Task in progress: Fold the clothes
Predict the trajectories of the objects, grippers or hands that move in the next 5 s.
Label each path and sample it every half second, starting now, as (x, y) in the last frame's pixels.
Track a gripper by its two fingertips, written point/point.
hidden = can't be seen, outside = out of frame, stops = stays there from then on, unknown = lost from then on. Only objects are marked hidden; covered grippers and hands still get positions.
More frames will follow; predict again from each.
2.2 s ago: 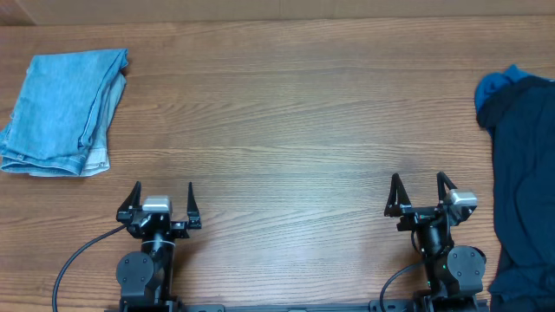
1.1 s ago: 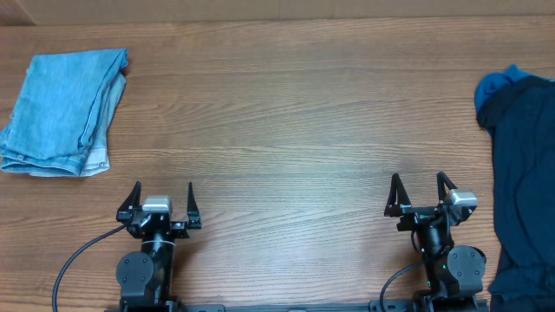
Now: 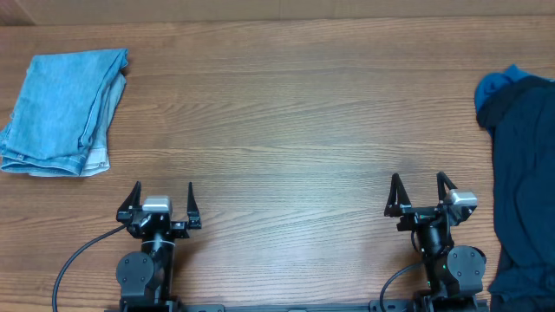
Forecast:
robot's right gripper: (389, 177)/(436, 174) (389, 177)/(436, 174) (389, 177)/(436, 174) (497, 126)/outside (537, 119)/outside outside outside outside outside outside outside

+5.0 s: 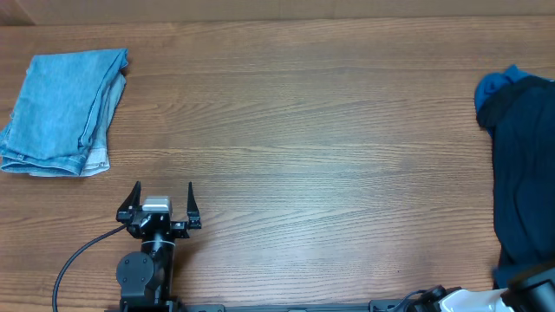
dark navy T-shirt: (531, 183) (498, 130) (369, 80) (351, 95) (351, 94) (353, 96) (355, 99) (356, 100) (356, 100) (348, 99) (339, 98)
robot's left gripper: (139, 184)/(188, 182) (139, 184)/(188, 182) (139, 184)/(188, 182) (141, 167)/(195, 174) (214, 107)/(247, 125) (230, 95)/(245, 108) (231, 101)/(231, 101) (229, 118)/(230, 119) (228, 118)/(230, 119) (217, 98)/(217, 98) (184, 76)/(184, 76)
robot's right gripper: outside (492, 36)/(493, 36) (336, 8)/(336, 7) (298, 58)/(298, 57) (266, 65)/(266, 65) (261, 67)/(261, 67) (260, 82)/(286, 72) (319, 93)/(338, 83) (315, 103)/(320, 101) outside (388, 6)/(388, 6)

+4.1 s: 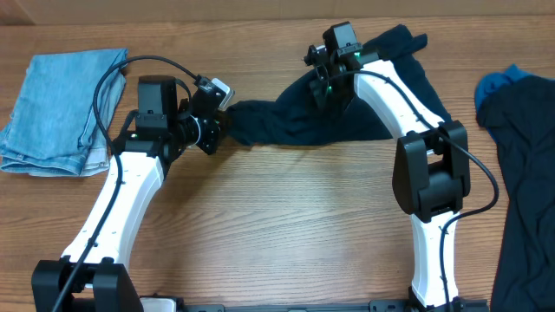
dark navy T-shirt: (356, 100) (346, 99) (337, 98) (330, 97) (330, 95) (329, 96) (324, 99) (319, 102) (319, 102) (319, 102) (319, 95)
robot's left gripper: (229, 118)/(229, 118) (207, 93)/(207, 93) (189, 81)/(189, 81) (209, 91)/(209, 91) (208, 86)/(209, 87) (208, 85)/(209, 86) (207, 83)/(210, 85) (199, 100)/(212, 104) (178, 144)/(197, 150) (198, 155)/(198, 155) (191, 94)/(191, 94)
robot's right gripper: (317, 102)/(317, 102) outside (375, 23)/(376, 23) (317, 52)/(320, 50) (350, 76)/(375, 75) (336, 102)/(355, 100) (332, 112)/(348, 109) (335, 108)/(336, 108) (334, 104)/(335, 104) (334, 104)/(335, 104) (335, 75)/(335, 75)

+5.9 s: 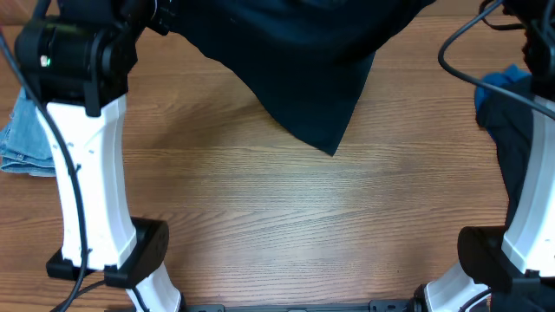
dark navy T-shirt: (299, 52) (315, 86) (342, 139) (333, 183) (314, 207) (311, 179) (304, 148) (305, 151) stops
robot's left gripper: outside (141, 17)/(141, 17) (119, 90)/(119, 90) (51, 181)/(51, 181) outside (64, 138)/(64, 138) (159, 33)/(159, 33) (203, 42)/(211, 43) (184, 15)/(216, 20) (201, 43)/(201, 43) (214, 33)/(214, 33)
robot's right gripper: outside outside outside outside outside outside outside (387, 3)/(393, 4) (380, 37)/(385, 37) (378, 69)/(378, 69) (398, 165)/(398, 165)

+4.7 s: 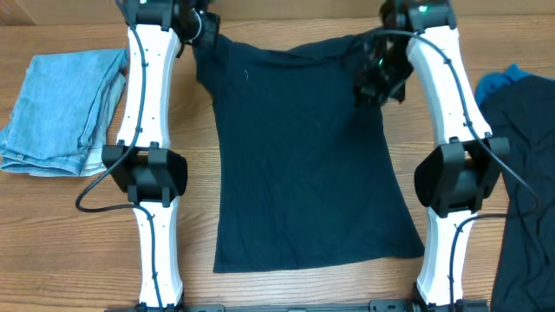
dark navy T-shirt: (306, 154) (306, 154) (306, 154) (312, 149) (311, 148) (310, 147) (313, 139) (315, 131) (314, 129) (313, 127) (314, 121)
robot's left gripper: (206, 34)/(206, 34) (220, 38)/(220, 38) (229, 62)/(229, 62) (215, 72)/(215, 72) (196, 105)/(196, 105) (195, 95)/(195, 95) (193, 101)/(193, 101) (195, 130)/(195, 130) (199, 112)/(199, 112) (198, 112)/(198, 112) (198, 130)/(198, 130)
robot's right gripper: (356, 106)/(356, 106) (389, 207)/(389, 207) (384, 225)/(384, 225) (409, 207)/(409, 207) (409, 145)/(409, 145) (403, 196)/(403, 196) (426, 161)/(426, 161) (432, 106)/(432, 106) (385, 115)/(385, 115) (386, 165)/(386, 165) (400, 132)/(400, 132)

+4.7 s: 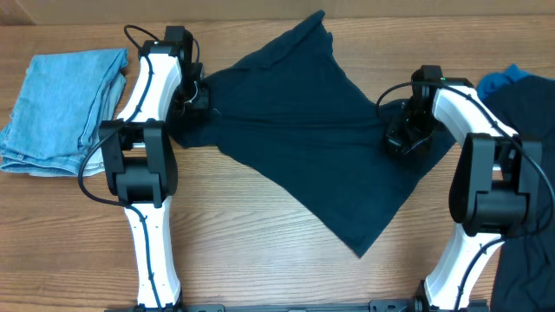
dark navy T-shirt: (312, 127) (315, 118) (317, 111) (317, 111) (322, 122) (325, 130) (320, 137) (310, 147) stops
robot's left gripper: (197, 115)/(197, 115) (205, 135)/(205, 135) (215, 88)/(217, 88) (214, 91)/(216, 91) (214, 89)/(216, 89) (220, 120)/(220, 120) (208, 160)/(208, 160) (194, 180)/(194, 180) (207, 42)/(242, 49) (245, 65)/(265, 73) (244, 67)/(259, 74)
robot's right gripper: (388, 155)/(388, 155) (411, 114)/(411, 114) (419, 112)/(421, 112) (360, 139)/(360, 139) (365, 191)/(365, 191) (366, 162)/(369, 162) (367, 139)/(369, 139) (367, 139)/(369, 139) (350, 132)/(383, 132) stops

